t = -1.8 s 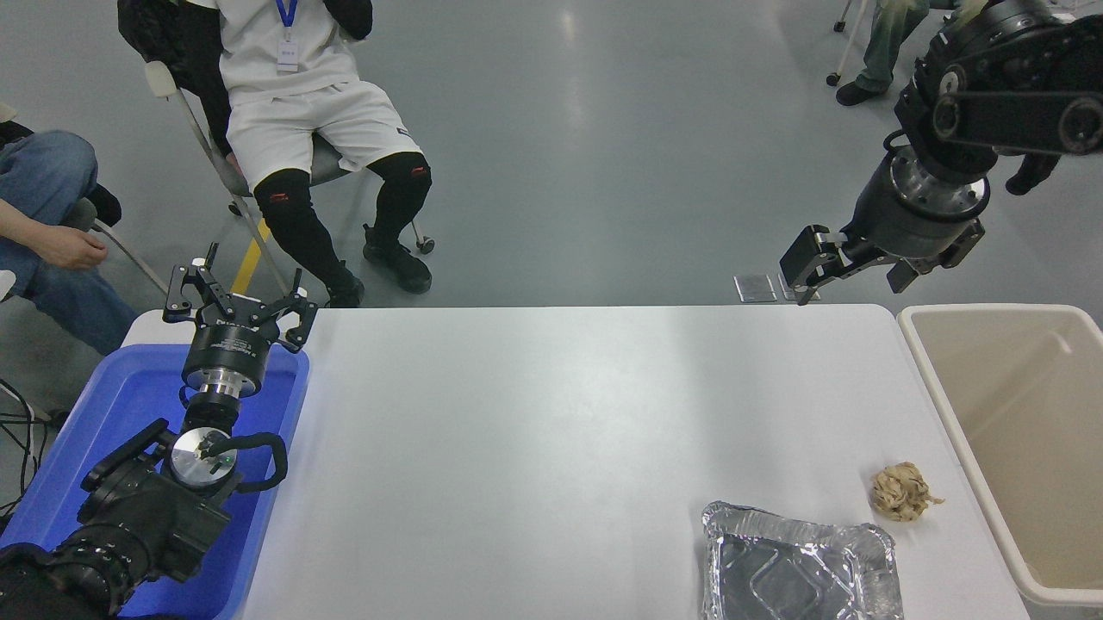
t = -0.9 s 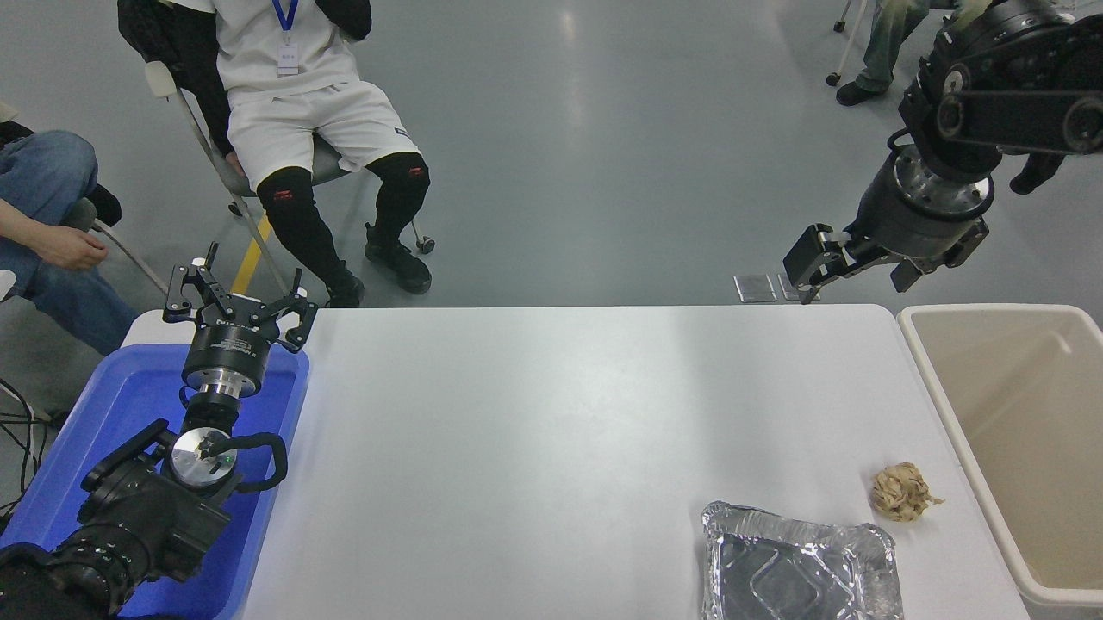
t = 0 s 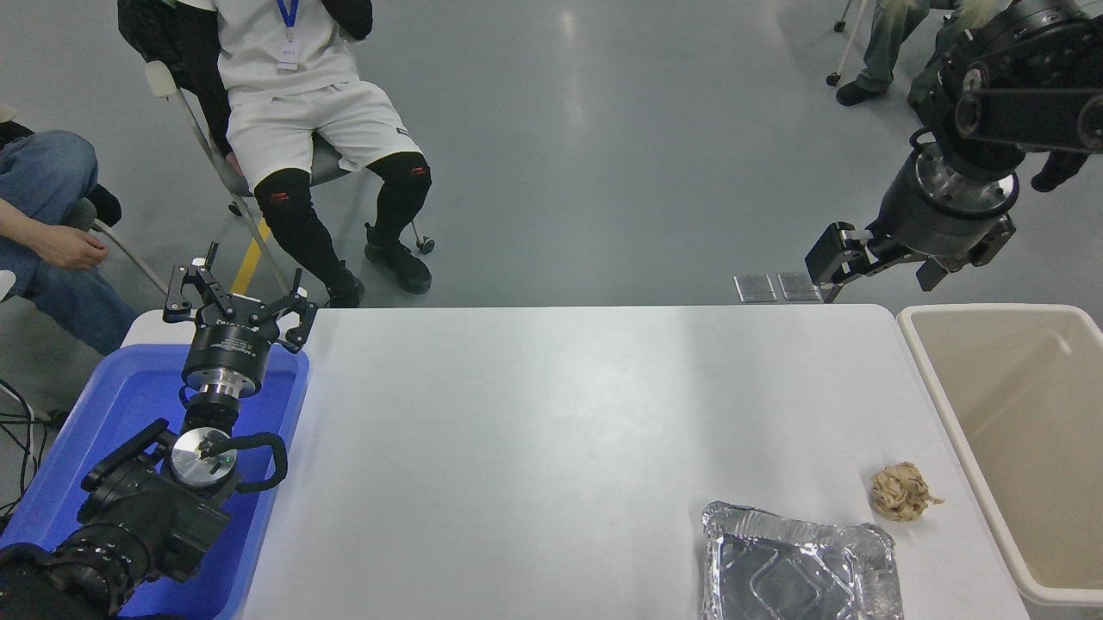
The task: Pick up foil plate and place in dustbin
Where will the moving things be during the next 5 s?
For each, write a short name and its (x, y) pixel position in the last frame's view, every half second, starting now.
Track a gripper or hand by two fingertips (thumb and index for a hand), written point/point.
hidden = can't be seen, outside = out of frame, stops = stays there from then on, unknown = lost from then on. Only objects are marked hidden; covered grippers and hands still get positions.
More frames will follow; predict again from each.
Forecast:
robot's right gripper: (836, 294)/(927, 283) (852, 293)/(945, 284) (896, 316)/(991, 311) (952, 398)/(1049, 396) (927, 472)/(1019, 479) (882, 508)/(966, 520) (891, 557)/(976, 568) (854, 554)/(932, 563) (855, 570)/(926, 575) (898, 601)/(908, 602) (894, 615)/(894, 615)

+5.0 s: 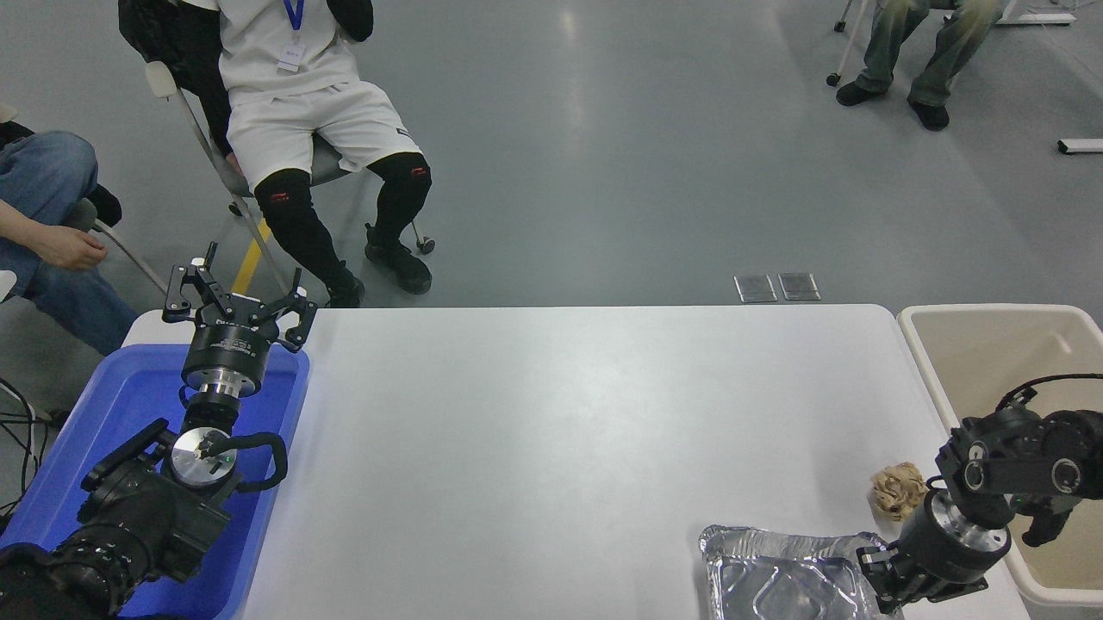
silver foil tray: (801, 598) (810, 547) (814, 452) (825, 359) (858, 286) (943, 225) (1041, 200) (1098, 207) (1101, 254) (1101, 310) (1101, 368)
seated person's hand: (103, 245)/(98, 262) (103, 245)/(98, 262) (103, 245)/(98, 262) (101, 255)/(95, 273) (97, 268)/(91, 289) stops
robot's right gripper: (894, 615)/(894, 615) (905, 570)/(905, 570) (901, 463)/(901, 463) (928, 336)/(928, 336) (963, 261)/(963, 261) (1051, 228)/(1051, 228) outside outside outside outside outside

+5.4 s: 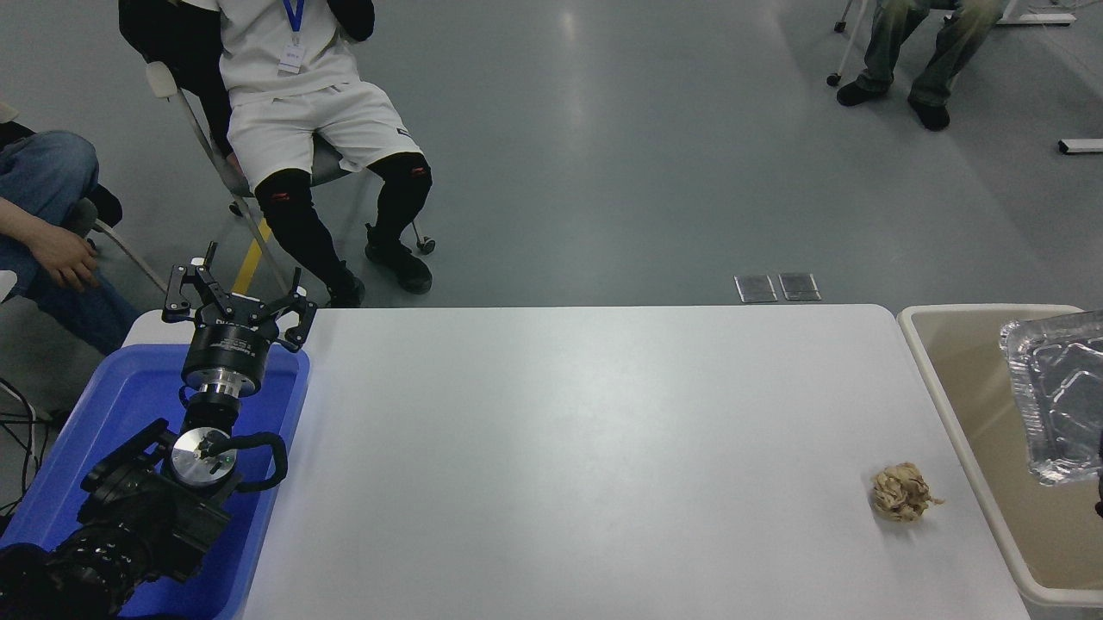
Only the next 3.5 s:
robot's right gripper: outside outside outside outside (1075, 388)/outside (974, 354)/(1042, 398) (920, 349)/(1002, 369) (883, 319)/(974, 317)

